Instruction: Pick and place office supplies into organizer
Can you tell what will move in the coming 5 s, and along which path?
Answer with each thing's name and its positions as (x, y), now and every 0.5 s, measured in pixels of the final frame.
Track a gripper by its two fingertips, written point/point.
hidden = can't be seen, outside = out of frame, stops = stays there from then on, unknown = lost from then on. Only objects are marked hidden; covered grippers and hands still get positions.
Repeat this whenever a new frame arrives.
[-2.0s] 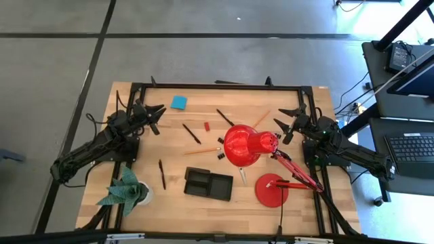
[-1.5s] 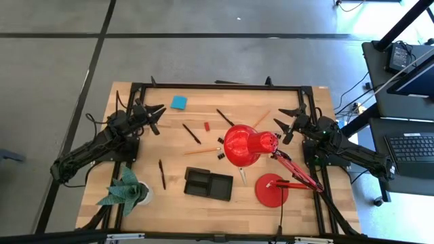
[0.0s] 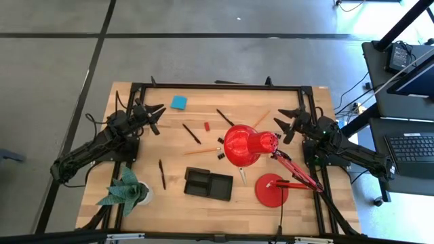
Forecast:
robot's right gripper: (274, 118)/(278, 110) (274, 118)/(278, 111) (274, 117)/(277, 112) (269, 125)/(273, 122) (276, 130)/(283, 128) (277, 132)/(283, 130) (276, 134)/(282, 131) stops

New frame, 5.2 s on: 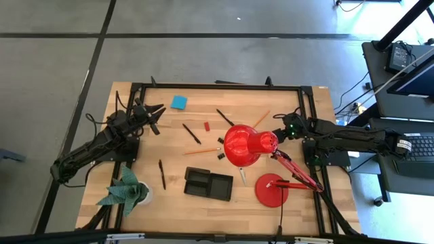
black binder clip: (277, 136) (277, 136) (277, 136) (276, 135) (272, 133) (260, 126) (256, 127) (253, 125) (241, 124) (226, 124) (212, 123)
robot's left gripper: (164, 105)/(166, 108) (164, 105)/(166, 108) (164, 105)/(166, 108) (164, 105)/(166, 108) (164, 105)/(166, 108) (164, 105)/(166, 107) (164, 105)/(166, 107) (164, 105)/(166, 107) (165, 106)/(167, 108) (172, 116)/(172, 121) (179, 119)/(180, 125)
robot's right gripper: (273, 134)/(280, 132) (274, 134)/(279, 132) (275, 134)/(278, 133) (276, 133)/(277, 133) (272, 129)/(272, 129) (259, 123)/(259, 123) (257, 125)/(257, 124) (255, 123)/(255, 122) (248, 121)/(248, 120) (228, 123)/(228, 123) (214, 122)/(214, 122)

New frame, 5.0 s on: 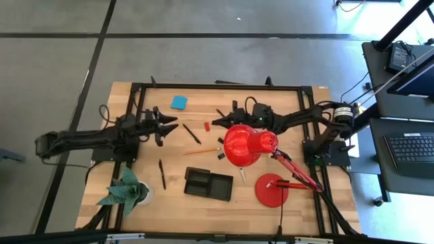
black binder clip: (212, 123) (204, 130) (204, 130) (205, 130) (205, 130) (205, 130) (206, 130) (208, 130) (210, 130) (208, 148) (205, 172)
robot's left gripper: (179, 119)/(180, 125) (191, 124)/(192, 131) (208, 130)/(208, 136) (211, 129)/(211, 135) (211, 128)/(212, 134) (211, 130)/(211, 132) (211, 131)/(211, 132) (211, 131)/(211, 132) (211, 132)/(211, 132) (206, 143)/(205, 144) (201, 172)/(201, 173)
robot's right gripper: (214, 122)/(214, 122) (207, 130)/(207, 130) (207, 131)/(207, 131) (207, 132)/(207, 131) (207, 130)/(207, 129) (207, 130)/(207, 129) (207, 130)/(207, 129) (207, 132)/(207, 130) (208, 133)/(208, 124) (220, 125)/(222, 116) (228, 125)/(230, 116)

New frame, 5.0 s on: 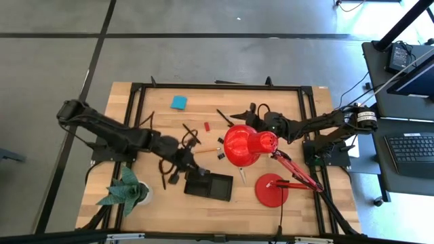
black binder clip: (205, 172) (198, 183) (196, 189) (197, 190) (199, 191) stops
robot's left gripper: (201, 172)/(201, 173) (194, 187)/(194, 187) (192, 189)/(192, 189) (193, 189)/(193, 190) (193, 189)/(192, 191) (193, 189)/(193, 190) (195, 186)/(194, 187) (193, 148)/(194, 153) (189, 134)/(190, 138) (189, 127)/(190, 130) (188, 122)/(189, 125)
robot's right gripper: (228, 125)/(230, 116) (228, 124)/(231, 116) (230, 127)/(232, 119) (230, 127)/(232, 119) (230, 127)/(232, 119) (230, 127)/(232, 119) (230, 128)/(233, 120) (230, 128)/(233, 121) (230, 131)/(232, 123) (230, 132)/(232, 125) (233, 127)/(236, 120)

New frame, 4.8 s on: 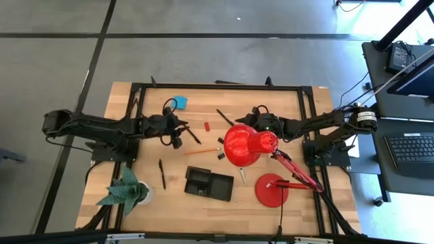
robot's right gripper: (232, 128)/(235, 121) (233, 127)/(236, 119) (233, 127)/(236, 120) (229, 131)/(231, 123) (224, 132)/(226, 126) (224, 134)/(227, 129) (223, 136)/(226, 131) (221, 137)/(224, 132) (218, 139)/(221, 134) stops

